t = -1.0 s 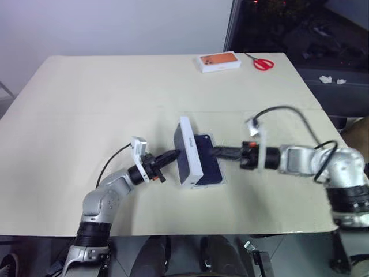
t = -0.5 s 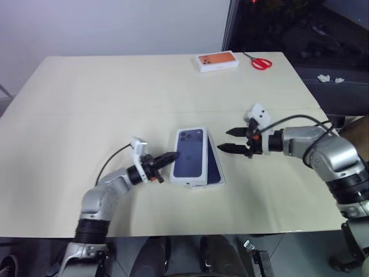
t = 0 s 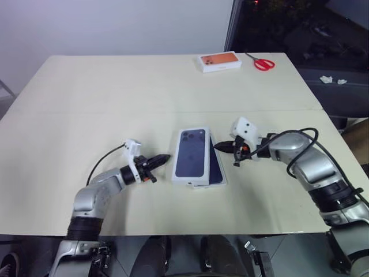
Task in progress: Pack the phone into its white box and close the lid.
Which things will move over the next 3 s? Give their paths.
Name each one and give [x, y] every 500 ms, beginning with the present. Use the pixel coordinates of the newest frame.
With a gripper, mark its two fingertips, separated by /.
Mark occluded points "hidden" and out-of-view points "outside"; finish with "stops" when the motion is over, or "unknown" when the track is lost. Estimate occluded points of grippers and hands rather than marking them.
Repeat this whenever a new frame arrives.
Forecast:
white box lid with blue phone picture: [191, 156] [195, 157] [200, 158] [205, 159] stops
left gripper: [171, 155]/[170, 157] [177, 154]/[176, 156] [180, 156]/[179, 158] [182, 158]/[182, 160] [181, 148]/[181, 149] [182, 143]/[181, 145] [182, 139]/[182, 141]
right gripper: [214, 145]/[214, 147] [216, 149]/[215, 150] [219, 152]/[218, 154] [221, 156]/[221, 158] [219, 146]/[218, 147] [212, 140]/[212, 142] [206, 134]/[205, 136]

